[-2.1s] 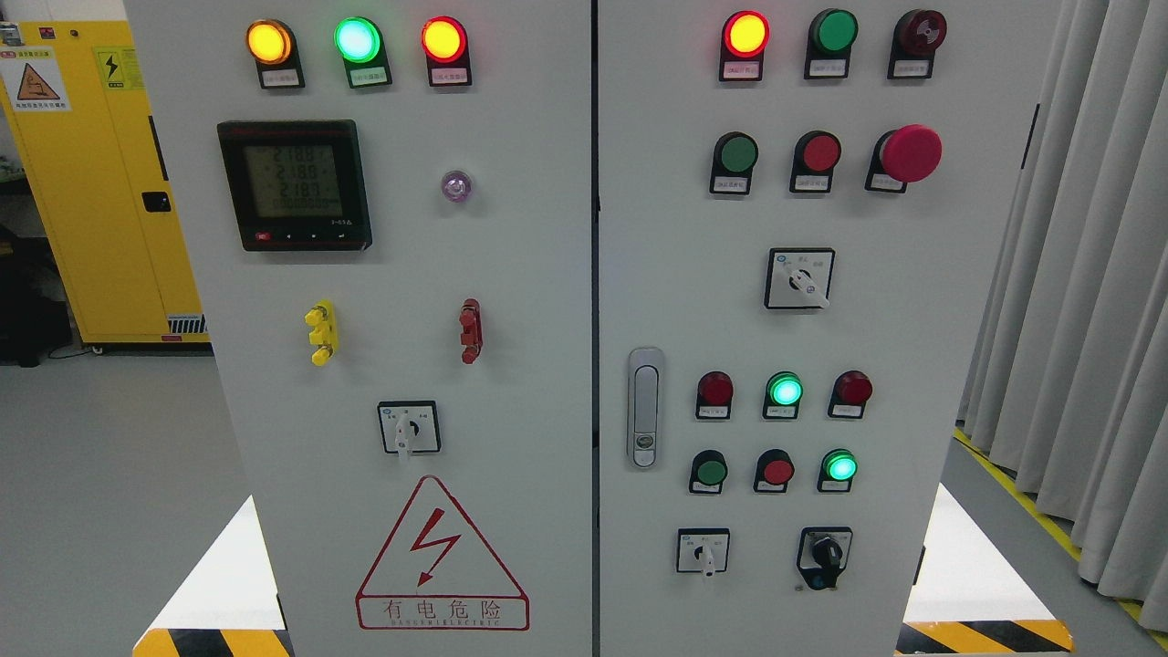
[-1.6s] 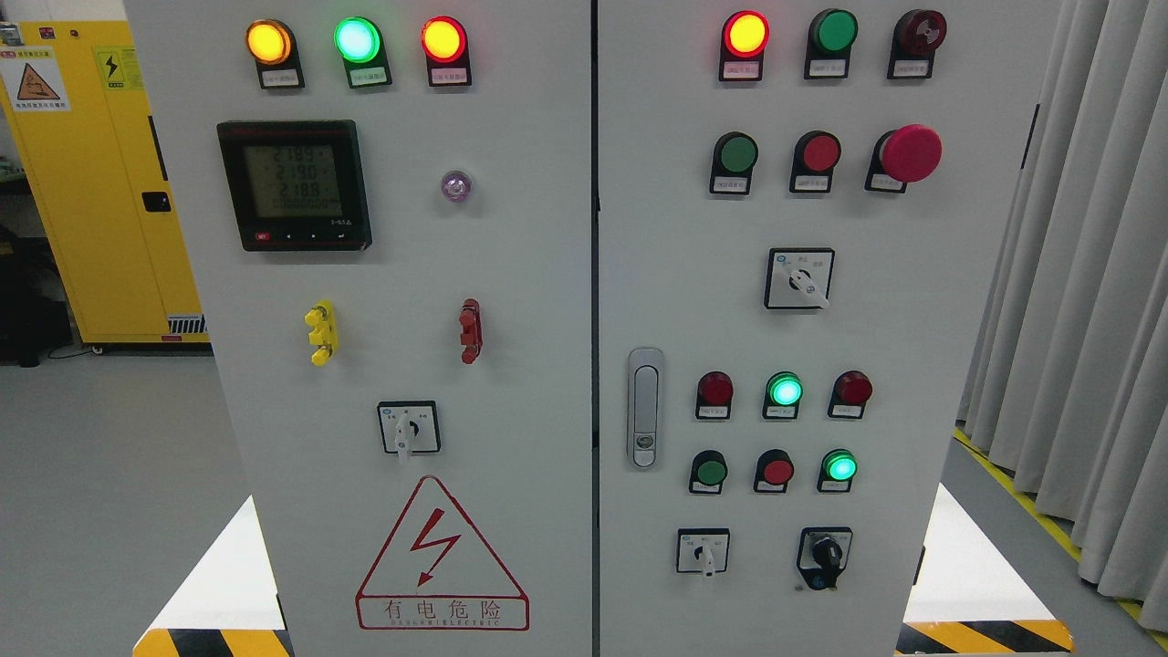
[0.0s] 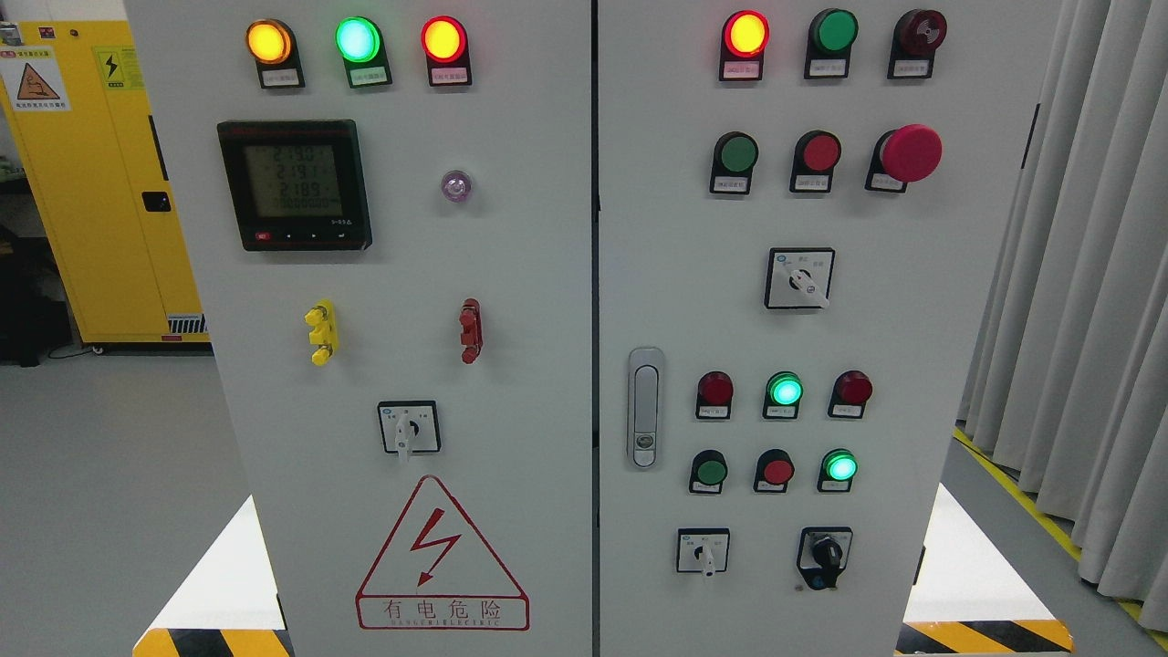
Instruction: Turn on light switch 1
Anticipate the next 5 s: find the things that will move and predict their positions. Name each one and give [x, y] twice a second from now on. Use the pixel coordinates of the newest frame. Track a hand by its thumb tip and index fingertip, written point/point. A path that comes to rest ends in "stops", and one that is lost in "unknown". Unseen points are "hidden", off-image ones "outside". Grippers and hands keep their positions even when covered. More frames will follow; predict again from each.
grey robot hand: outside outside outside [396, 615]/[372, 628] [409, 552]/[381, 565] [407, 508]/[381, 521] [406, 486]/[381, 500] [405, 465]/[381, 479] [406, 448]/[383, 464] [409, 438]/[386, 455] [413, 436]/[389, 453]

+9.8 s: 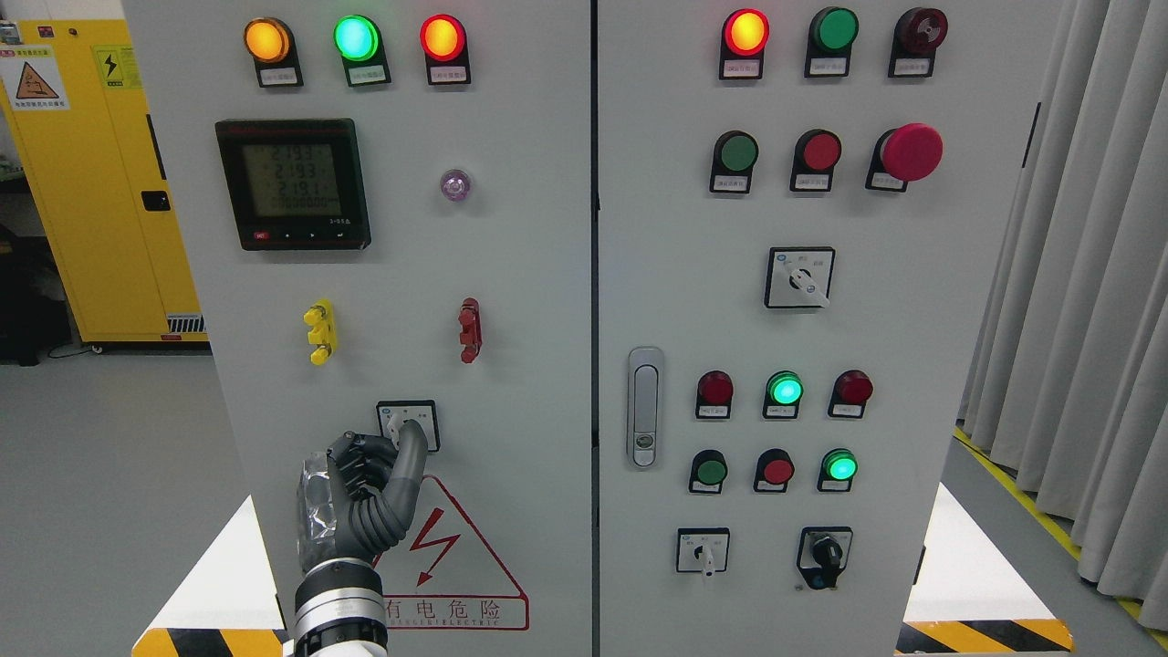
grey robot hand: [411, 423]/[392, 449] [409, 422]/[392, 449] [408, 422]/[392, 449] [407, 421]/[392, 449] [405, 420]/[391, 448] [407, 419]/[392, 448] [415, 419]/[395, 450] [423, 418]/[398, 453] [416, 452]/[395, 484] [414, 520]/[394, 546] outside

